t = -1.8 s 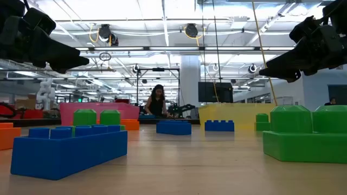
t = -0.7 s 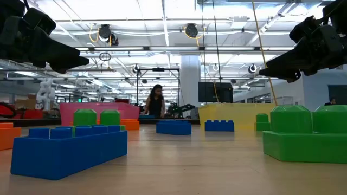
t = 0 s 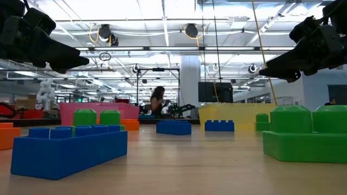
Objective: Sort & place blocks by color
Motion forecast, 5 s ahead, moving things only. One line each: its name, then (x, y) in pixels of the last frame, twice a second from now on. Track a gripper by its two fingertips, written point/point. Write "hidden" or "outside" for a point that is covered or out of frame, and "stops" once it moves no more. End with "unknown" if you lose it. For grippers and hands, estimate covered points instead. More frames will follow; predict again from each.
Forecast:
robot's left gripper: (88, 61)/(79, 53) (90, 44)/(81, 34) (90, 30)/(84, 17) (92, 53)/(89, 42) (92, 59)/(89, 48) (107, 84)/(101, 81) (90, 119)/(76, 121) (95, 135)/(78, 140) (96, 134)/(80, 139) (105, 99)/(93, 98) (126, 49)/(119, 42)
robot's right gripper: (270, 72)/(265, 77) (269, 68)/(264, 74) (267, 58)/(262, 65) (262, 49)/(260, 58) (263, 43)/(259, 53) (259, 40)/(258, 49) (257, 39)/(257, 46) (257, 39)/(257, 46) (257, 49)/(257, 54) (257, 50)/(257, 55) (254, 66)/(254, 69)

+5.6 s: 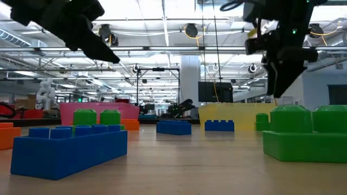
small green block: (267, 123) (267, 123) (257, 109) (245, 92) (233, 75) (230, 75) (230, 77) (245, 99) (246, 119) stops
robot's left gripper: (120, 60)/(112, 53) (110, 61)/(103, 53) (110, 61)/(103, 54) (110, 61)/(103, 54) (110, 62)/(103, 54) (110, 62)/(103, 54) (110, 62)/(103, 54) (109, 63)/(103, 55) (109, 64)/(103, 56) (110, 63)/(106, 55) (110, 63)/(106, 55)
robot's right gripper: (277, 94)/(272, 90) (279, 112)/(274, 109) (280, 131)/(276, 127) (276, 129)/(273, 127) (236, 78)/(234, 78) (232, 76)/(233, 75) (232, 78)/(233, 78) (243, 94)/(246, 90) (221, 72)/(225, 76) (226, 100)/(226, 99) (230, 124)/(229, 118)

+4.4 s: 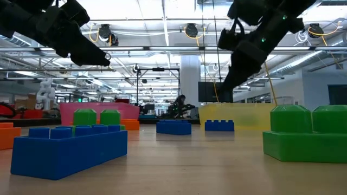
blue block: (220, 126) (220, 126) (222, 120) (225, 114) (217, 100) (204, 79) (214, 72) hidden hidden hidden hidden
robot's right gripper: (223, 90)/(223, 91) (230, 120)/(230, 115) (229, 133)/(228, 127) (232, 130)/(231, 128) (235, 103)/(234, 103) (210, 87)/(210, 87) (244, 62)/(235, 67) outside/(340, 38) outside outside outside

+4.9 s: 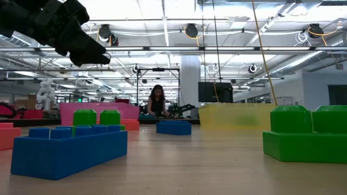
blue block: (173, 128) (173, 128) (173, 128) (173, 128) (173, 128) (173, 128) (173, 128) (187, 121) (219, 103) hidden hidden
robot's left gripper: (110, 60)/(106, 51) (113, 54)/(109, 43) (113, 56)/(109, 45) (106, 69)/(103, 60) (102, 77)/(99, 68) (100, 78)/(98, 70) (101, 78)/(98, 70) (102, 77)/(99, 70) (103, 75)/(101, 68) (103, 75)/(101, 69) (101, 74)/(95, 68)
robot's right gripper: outside outside/(334, 45) (256, 52)/(257, 60) (231, 74)/(231, 80) (188, 90)/(194, 93) (177, 113)/(187, 114) (182, 138)/(190, 132) (193, 136)/(194, 133) (244, 90)/(241, 90) outside outside

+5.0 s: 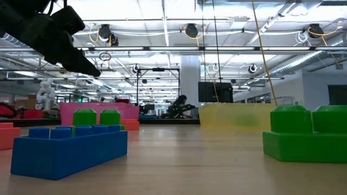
orange block: (88, 126) (88, 126) (88, 126) (88, 126) (98, 103) (105, 84) (100, 92) hidden hidden hidden hidden
robot's left gripper: (101, 74)/(95, 68) (90, 71)/(77, 64) (92, 104)/(77, 106) (96, 129)/(86, 134) (107, 111)/(103, 111) (108, 77)/(111, 80) (101, 94)/(106, 96) (101, 95)/(111, 97) (122, 80)/(119, 80) (126, 100)/(119, 104) (134, 119)/(119, 126)
robot's right gripper: outside outside outside outside outside outside outside outside outside (341, 56)/(335, 62) (334, 55)/(325, 61)

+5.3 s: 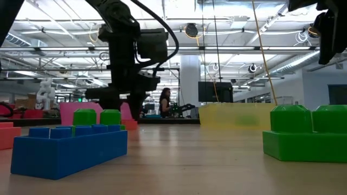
orange block: (125, 125) (128, 125) (146, 89) (125, 82) (97, 99) hidden hidden hidden hidden hidden hidden
orange block: hidden hidden hidden hidden hidden hidden hidden hidden hidden (245, 90) (202, 51)
robot's left gripper: (138, 123)/(122, 130) (137, 123)/(130, 127) (155, 86)/(149, 90) (133, 81)/(131, 83) (106, 97)/(105, 99) (110, 95)/(107, 101) (121, 71)/(120, 70) (141, 55)/(139, 49) (143, 66)/(142, 60) (158, 41)/(152, 40) (165, 27)/(156, 36)
robot's right gripper: (334, 54)/(323, 60) (337, 61)/(323, 67) (335, 60)/(322, 67) (318, 58)/(307, 64) (318, 71)/(308, 74) (308, 74)/(301, 75) (321, 96)/(322, 93) (337, 119)/(336, 116) (341, 128)/(339, 127) (243, 98)/(241, 98) (207, 57)/(205, 63)

